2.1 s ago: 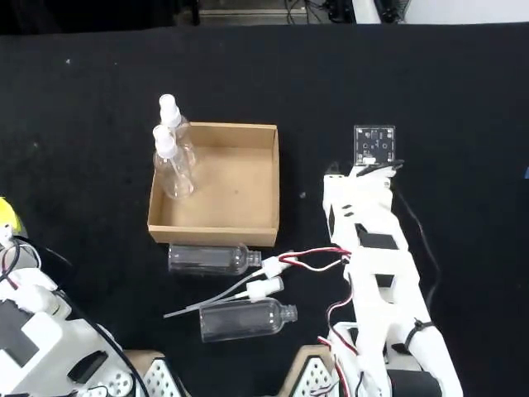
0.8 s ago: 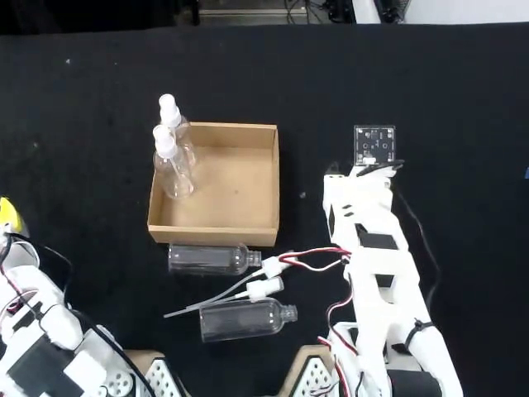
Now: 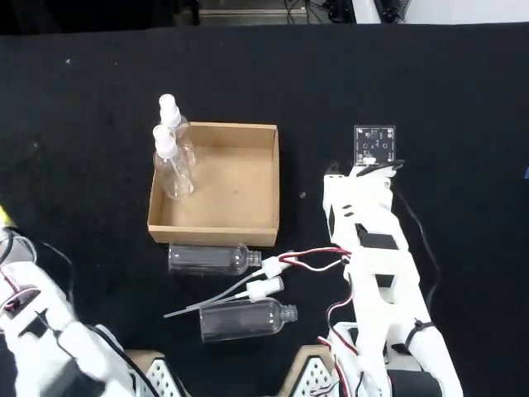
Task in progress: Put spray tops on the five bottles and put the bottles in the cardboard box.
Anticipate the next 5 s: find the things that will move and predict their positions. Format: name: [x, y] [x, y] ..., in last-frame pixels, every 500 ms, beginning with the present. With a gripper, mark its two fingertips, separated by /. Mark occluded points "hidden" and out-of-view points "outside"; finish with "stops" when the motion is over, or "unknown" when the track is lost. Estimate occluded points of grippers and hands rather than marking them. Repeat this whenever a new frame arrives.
clear bottle with white spray top: hidden hidden [139, 178] [150, 173] [154, 178] [156, 188] [158, 192] [160, 194] [161, 194] [166, 202] [168, 205]
left gripper: [0, 198]/[0, 217] [90, 178]/[65, 187] [171, 161]/[125, 163] [181, 158]/[137, 159] [184, 162]/[141, 163] [185, 171]/[145, 172] [187, 176]/[147, 175] [190, 179]/[148, 177] [193, 179]/[149, 177] [203, 183]/[149, 177] [204, 178]/[144, 171]

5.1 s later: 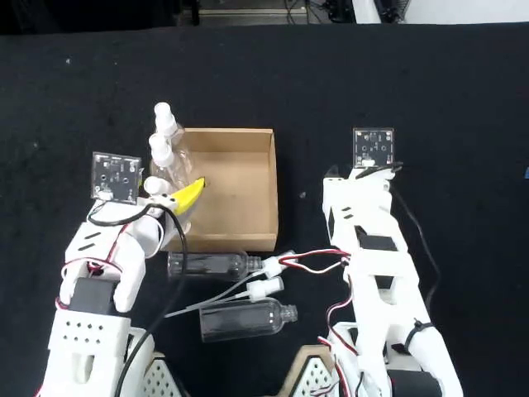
clear plastic bottle: [212, 265] [212, 265] [212, 265] [212, 265] [214, 265] [203, 271] [196, 276] [193, 280] [190, 285] [168, 283] [159, 282]
clear plastic bottle: [246, 319] [246, 319] [246, 319] [246, 319] [249, 315] [262, 336] [269, 349] stops
left gripper: [204, 177]/[143, 170] [182, 177]/[111, 166] [207, 226]/[142, 184] [238, 313]/[233, 265] [221, 309]/[215, 260] [212, 315]/[201, 263] [202, 318]/[189, 267] [191, 318]/[178, 271] [180, 317]/[166, 276] [149, 314]/[137, 277] [109, 312]/[98, 275]
right gripper: [331, 167]/[337, 166] [331, 167]/[337, 166] [337, 167]/[343, 166] [360, 167]/[365, 167] stops

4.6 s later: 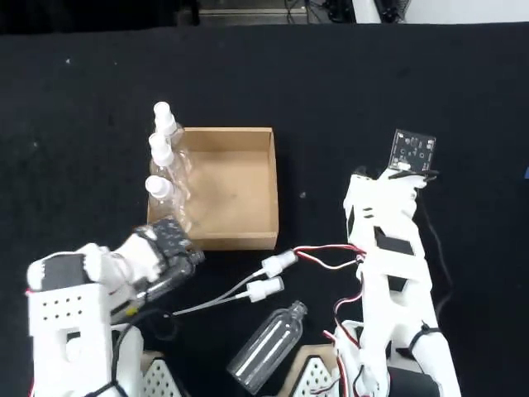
clear plastic bottle: [158, 280] [160, 282] [160, 282] [161, 281] [155, 279] [119, 280] [53, 273] [50, 269] [58, 268] stops
left gripper: [136, 313]/[126, 276] [103, 312]/[91, 275] [150, 320]/[133, 278] [149, 314]/[134, 279] [139, 312]/[125, 280] [98, 319]/[85, 285] [65, 308]/[36, 289] [68, 304]/[34, 286] [73, 309]/[40, 286] [79, 307]/[45, 285] [77, 304]/[44, 283]

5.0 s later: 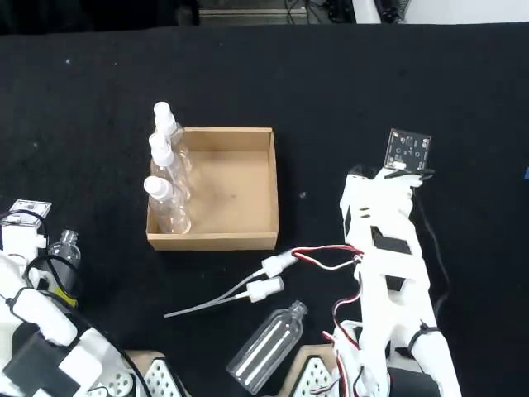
clear plastic bottle: [61, 266] [68, 245] [61, 214] [58, 217] [59, 218] [60, 219] [61, 220] [62, 222] stops
white spray top with tube: [252, 276] [252, 276] [252, 276] [251, 276] [248, 272] [245, 269] [246, 268] [262, 271] [312, 253] [414, 206] hidden
left gripper: [77, 304]/[44, 283] [88, 275]/[55, 262] [91, 230]/[56, 235] [94, 234]/[58, 240] [95, 235]/[59, 241] [96, 237]/[60, 242] [97, 238]/[61, 243] [98, 239]/[62, 245] stops
right gripper: [355, 167]/[375, 169] [355, 169]/[375, 170] [347, 191]/[364, 185] [322, 254]/[322, 233] [305, 261]/[303, 242] [287, 269]/[284, 250] [279, 275]/[275, 257] [294, 278]/[291, 260] [332, 268]/[336, 255] [406, 236]/[422, 237] [430, 232]/[450, 234]

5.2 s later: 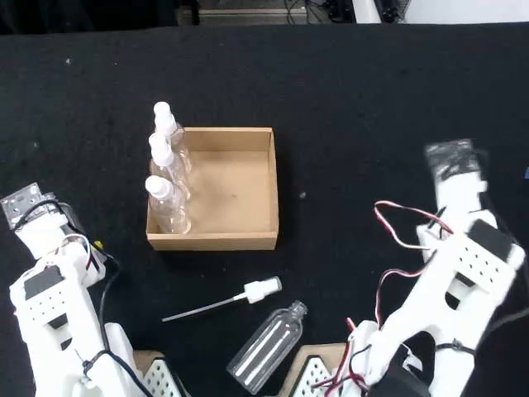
white spray top with tube: hidden [446, 223] [456, 239] [467, 256] hidden [455, 240] [456, 249] [455, 255] stops
right gripper: [435, 234]/[455, 233] [427, 256]/[436, 241] [429, 262]/[436, 245] [430, 267]/[436, 250] [433, 241]/[446, 227] [425, 235]/[438, 221] [426, 242]/[439, 229] stops

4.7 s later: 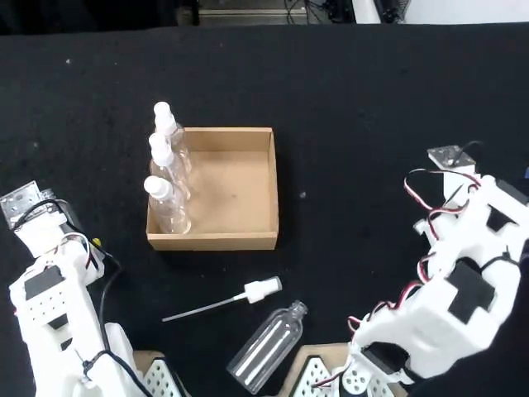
clear plastic bottle: [64, 223] [64, 223] [64, 224] [79, 217] [147, 173] [214, 130] [246, 136] [253, 174] [256, 190] stops
white spray top with tube: [454, 257] [454, 259] [454, 260] [454, 245] [445, 191] [435, 137] [401, 106] [349, 91] [314, 81] [289, 76] [274, 79]
left gripper: [99, 240]/[64, 246] [99, 240]/[64, 246] [100, 240]/[64, 246] [114, 235]/[77, 239] [180, 198]/[137, 192] [246, 161]/[198, 145] [275, 164]/[228, 144] [279, 192]/[239, 174] [281, 204]/[244, 186] stops
right gripper: [426, 239]/[439, 226] [424, 241]/[437, 228] [424, 240]/[437, 227] [428, 217]/[445, 205] [427, 159]/[453, 157] [426, 101]/[461, 109] [393, 70]/[434, 78] [340, 57]/[384, 60] [301, 50]/[347, 50] [273, 49]/[319, 45] [255, 57]/[301, 49]

